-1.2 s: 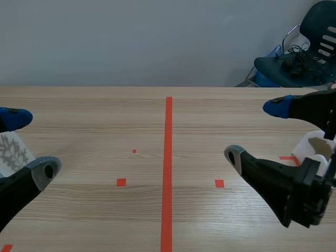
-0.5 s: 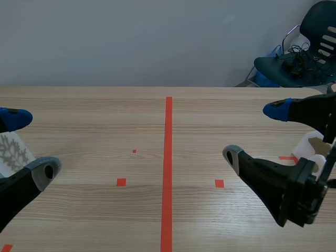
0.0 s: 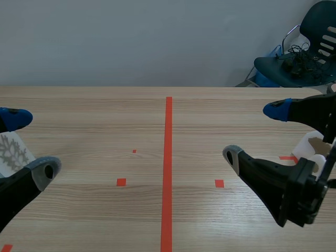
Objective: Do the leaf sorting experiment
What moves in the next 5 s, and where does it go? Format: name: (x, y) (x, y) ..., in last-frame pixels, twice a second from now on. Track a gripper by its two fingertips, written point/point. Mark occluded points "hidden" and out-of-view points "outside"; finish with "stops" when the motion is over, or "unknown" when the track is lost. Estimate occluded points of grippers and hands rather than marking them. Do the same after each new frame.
white arched foam card with narrow leaf: hidden hidden hidden (173, 182) (173, 182) (173, 182) (172, 181) (174, 177) (187, 164) (252, 136) (309, 152)
robot's right gripper: (233, 147)/(269, 112) (233, 147)/(269, 112) (233, 147)/(269, 112) (233, 147)/(269, 112) (224, 165)/(257, 127) (187, 177)/(216, 148) (158, 184)/(185, 156) (169, 177)/(177, 168) (174, 152)/(177, 150) (250, 137)/(253, 135) (303, 152)/(307, 151)

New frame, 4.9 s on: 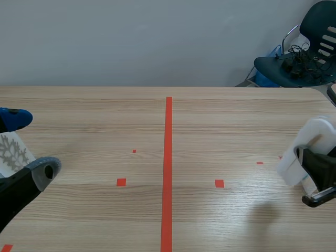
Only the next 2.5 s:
white arched foam card with narrow leaf: (308, 150) (312, 157) (317, 162) (316, 163) stops
robot's right gripper: (303, 146)/(307, 145) (311, 151)/(315, 151) (317, 155)/(323, 155) (330, 131)/outside (305, 49)/outside (227, 141)/(269, 115)

